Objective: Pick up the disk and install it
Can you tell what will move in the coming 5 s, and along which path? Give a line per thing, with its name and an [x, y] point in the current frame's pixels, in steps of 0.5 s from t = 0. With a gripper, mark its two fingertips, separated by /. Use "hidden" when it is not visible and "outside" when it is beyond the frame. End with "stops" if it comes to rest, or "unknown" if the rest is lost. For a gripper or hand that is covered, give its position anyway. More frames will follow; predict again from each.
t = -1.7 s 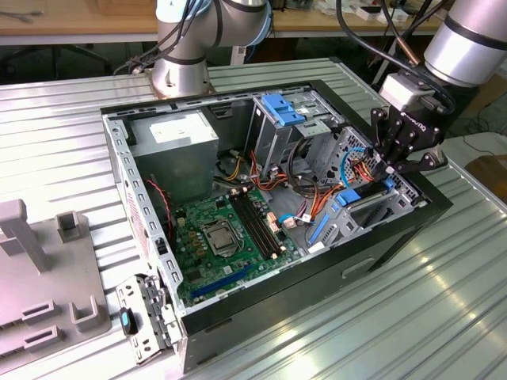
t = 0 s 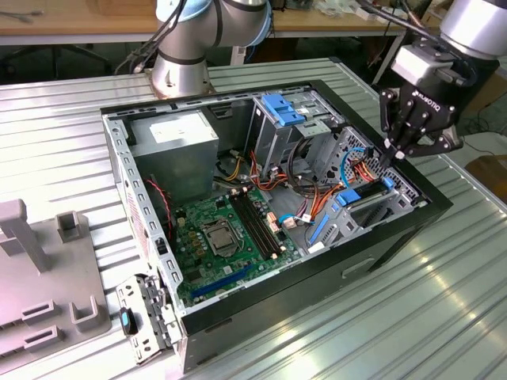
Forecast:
gripper: [389, 161]/[390, 161] [393, 156]/[393, 156] [397, 157]/[397, 158] [391, 151]/[391, 151] [386, 147]/[387, 147] [383, 144]/[383, 144] [373, 136]/[385, 145] [368, 134]/[384, 144] [370, 138]/[387, 147] [365, 143]/[381, 150] [364, 144]/[380, 152]

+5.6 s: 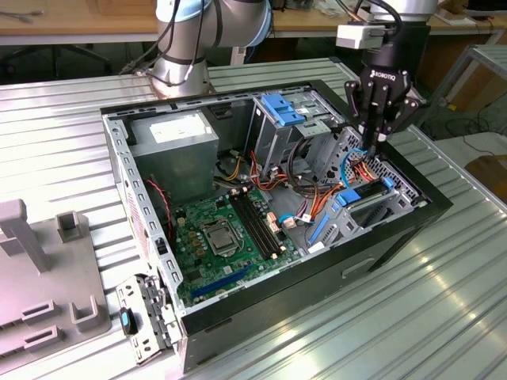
blue SATA cable connector: [369, 155] [370, 156] [371, 157] [371, 158] [371, 159] [371, 160] [369, 161] [369, 161] [370, 162] [371, 166] [371, 171]
gripper: [369, 148]/[378, 152] [372, 149]/[381, 153] [373, 150]/[382, 153] [376, 151]/[385, 154] [376, 151]/[385, 154] [373, 153]/[382, 156] [370, 155]/[379, 158] [370, 155]/[379, 158] [373, 156]/[376, 157] [374, 160]/[377, 162] [376, 167]/[379, 168]

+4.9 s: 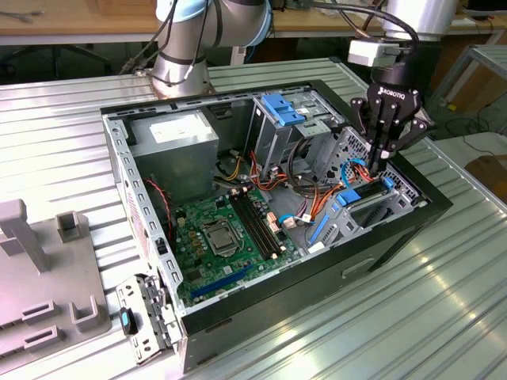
blue SATA cable connector: [372, 170] [369, 174] [369, 176] [370, 179] [370, 179] [369, 180] [367, 180] stops
gripper: [376, 166]/[379, 168] [374, 169]/[377, 171] [373, 173]/[376, 175] [374, 175]/[377, 177] [376, 174]/[379, 177] [374, 175]/[377, 177] [373, 176]/[376, 178] stops

